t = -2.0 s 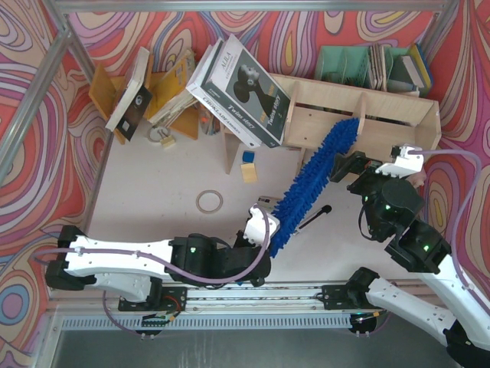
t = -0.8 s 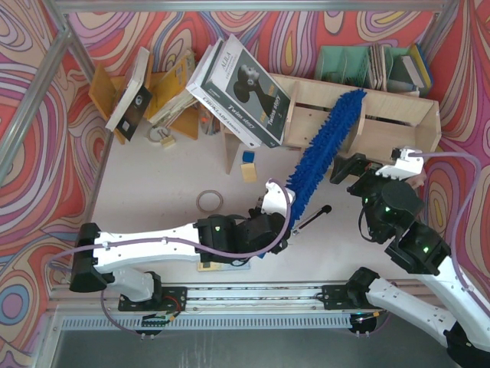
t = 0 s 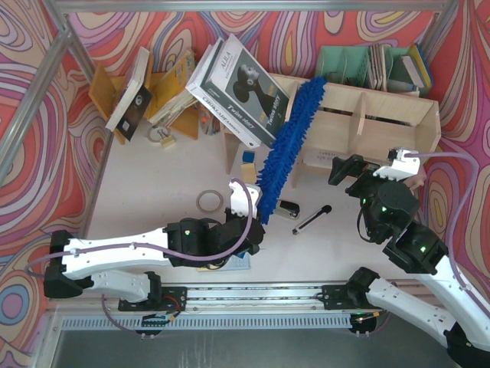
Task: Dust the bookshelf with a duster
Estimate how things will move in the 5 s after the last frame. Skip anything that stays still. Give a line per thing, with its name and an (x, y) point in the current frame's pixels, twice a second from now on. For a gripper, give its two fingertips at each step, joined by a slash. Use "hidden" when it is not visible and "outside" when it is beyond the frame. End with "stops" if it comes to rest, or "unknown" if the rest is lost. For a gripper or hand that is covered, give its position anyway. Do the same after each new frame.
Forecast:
blue fluffy duster: (284, 159) (287, 164) (291, 169) (307, 171) (311, 173) (314, 173) (317, 172) (313, 171) (299, 169) (285, 167) (308, 171)
robot's left gripper: (253, 227)/(261, 229) (257, 236)/(265, 239) (257, 235)/(265, 238) (270, 236)/(278, 240) (271, 237)/(278, 241) (253, 232)/(261, 235) (267, 236)/(275, 240) (282, 237)/(289, 242) (267, 236)/(274, 240) (252, 234)/(260, 237) (274, 237)/(282, 241)

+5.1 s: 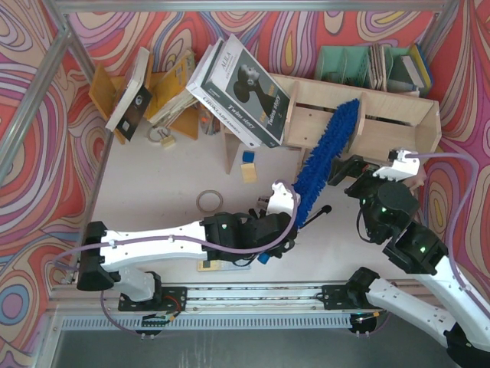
blue fluffy duster: (318, 172) (313, 181) (301, 197) (292, 174) (347, 118) (366, 123) (385, 135) (395, 155) (394, 176) (371, 181) (367, 187)
robot's left gripper: (279, 237)/(287, 242) (273, 246)/(280, 251) (254, 258)/(261, 263) (243, 242)/(250, 247) (294, 199)/(303, 204) (325, 188)/(333, 193) (332, 198)/(340, 202) (342, 220)/(350, 226) (326, 234)/(333, 241) (301, 241)/(307, 247) (305, 242)/(311, 249)
robot's right gripper: (335, 159)/(365, 167) (338, 159)/(368, 167) (335, 158)/(365, 167) (355, 141)/(385, 151) (376, 119)/(407, 131) (383, 117)/(415, 129) (385, 121)/(417, 133) (389, 122)/(420, 136) (385, 124)/(416, 138) stops

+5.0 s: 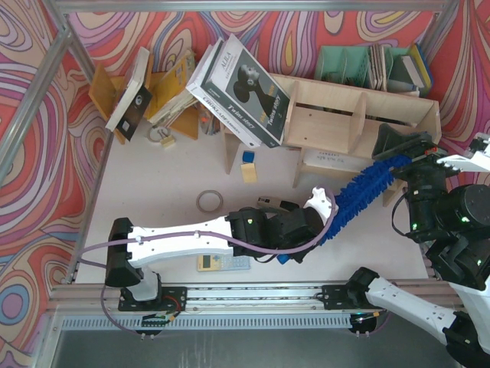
blue fluffy duster: (367, 187) (371, 175) (372, 168) (368, 174) (364, 185) (362, 190) (364, 186) (357, 174) (350, 172) (352, 165) (350, 173)
robot's left gripper: (304, 243)/(310, 249) (304, 236)/(310, 243) (313, 220)/(320, 226) (314, 229)/(320, 234) (308, 243)/(314, 249) (293, 245)/(299, 252) (305, 245)/(311, 252) (304, 228)/(311, 234) (300, 230)/(307, 235) (303, 225)/(311, 230) (305, 236)/(313, 240)
robot's right gripper: (384, 125)/(415, 139) (379, 127)/(410, 140) (386, 129)/(417, 144) (386, 130)/(416, 144) (386, 130)/(416, 144) (383, 131)/(413, 145) (382, 131)/(413, 145) (380, 135)/(411, 149) stops

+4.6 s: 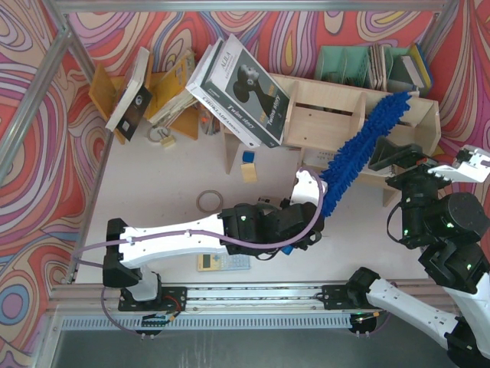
blue fluffy duster: (353, 163) (348, 176) (351, 171) (353, 167) (354, 164) (354, 171) (353, 177) (356, 187) (350, 202) (331, 214) (328, 213)
robot's left gripper: (304, 226)/(312, 230) (305, 238)/(313, 242) (306, 242)/(314, 245) (308, 238)/(317, 241) (315, 235)/(324, 239) (319, 240)/(328, 244) (309, 244)/(317, 248) (313, 250)/(320, 255) (292, 256)/(299, 262) (271, 265)/(277, 272) (269, 264)/(275, 270)
robot's right gripper: (382, 137)/(412, 151) (379, 140)/(410, 154) (378, 147)/(407, 159) (376, 150)/(405, 162) (378, 151)/(407, 163) (377, 151)/(406, 164) (377, 151)/(406, 164) (374, 150)/(404, 163) (371, 149)/(401, 161) (366, 145)/(396, 158) (365, 145)/(395, 158)

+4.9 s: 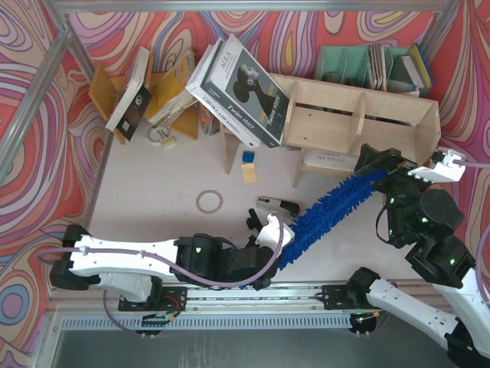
blue fluffy duster: (328, 214) (332, 208) (326, 198) (314, 184) (322, 173) (317, 170) (311, 166) (336, 165) (362, 173) (364, 186) (360, 191)
robot's left gripper: (266, 264)/(272, 271) (276, 260)/(281, 267) (274, 249)/(280, 255) (271, 241)/(278, 245) (284, 232)/(292, 236) (309, 231)/(316, 236) (274, 226)/(281, 230) (287, 225)/(294, 228) (312, 232)/(319, 237) (307, 241)/(313, 246) (302, 243)/(308, 248)
robot's right gripper: (366, 145)/(396, 158) (353, 155)/(384, 164) (347, 161)/(380, 165) stops

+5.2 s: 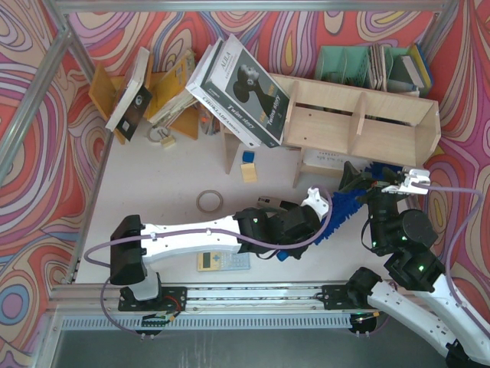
blue fluffy duster: (358, 193) (354, 198) (341, 186) (314, 175) (304, 175) (313, 179) (331, 191) (320, 175) (338, 190) (346, 214) (339, 229)
robot's left gripper: (301, 242)/(307, 248) (297, 247)/(303, 253) (291, 236)/(298, 241) (273, 233)/(281, 236) (277, 231)/(284, 234) (279, 237)/(286, 241) (286, 251)/(292, 257) (273, 235)/(280, 239) (293, 248)/(298, 254) (294, 260)/(299, 266) (280, 267)/(285, 274)

